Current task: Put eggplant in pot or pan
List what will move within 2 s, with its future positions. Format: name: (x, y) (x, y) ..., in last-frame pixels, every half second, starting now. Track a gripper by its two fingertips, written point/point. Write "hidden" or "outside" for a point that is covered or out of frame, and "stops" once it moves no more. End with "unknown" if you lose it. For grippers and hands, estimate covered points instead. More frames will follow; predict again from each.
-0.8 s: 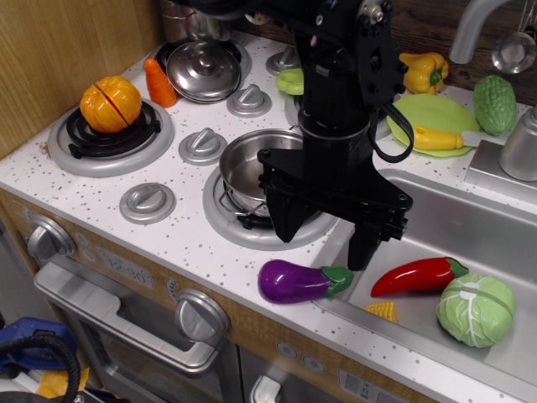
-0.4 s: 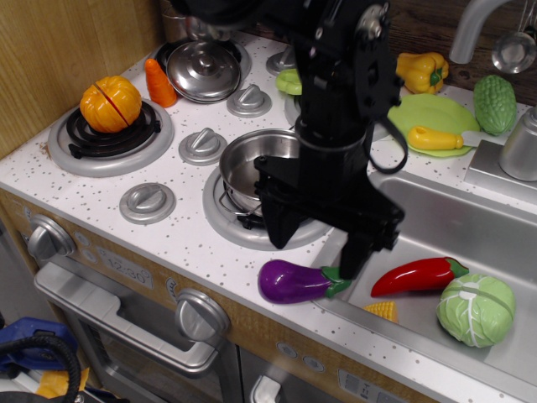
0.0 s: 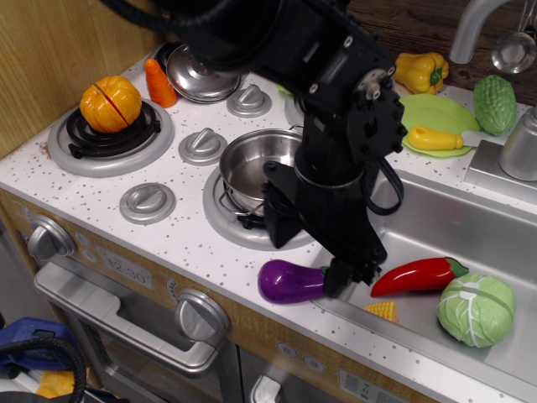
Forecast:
purple toy eggplant: (302, 281) (302, 282) (301, 282) (298, 292) (288, 307)
black robot gripper: (278, 247)/(331, 296) (286, 255)/(328, 306) (294, 264)/(326, 315) (297, 278)/(324, 321) (296, 296)/(313, 325)

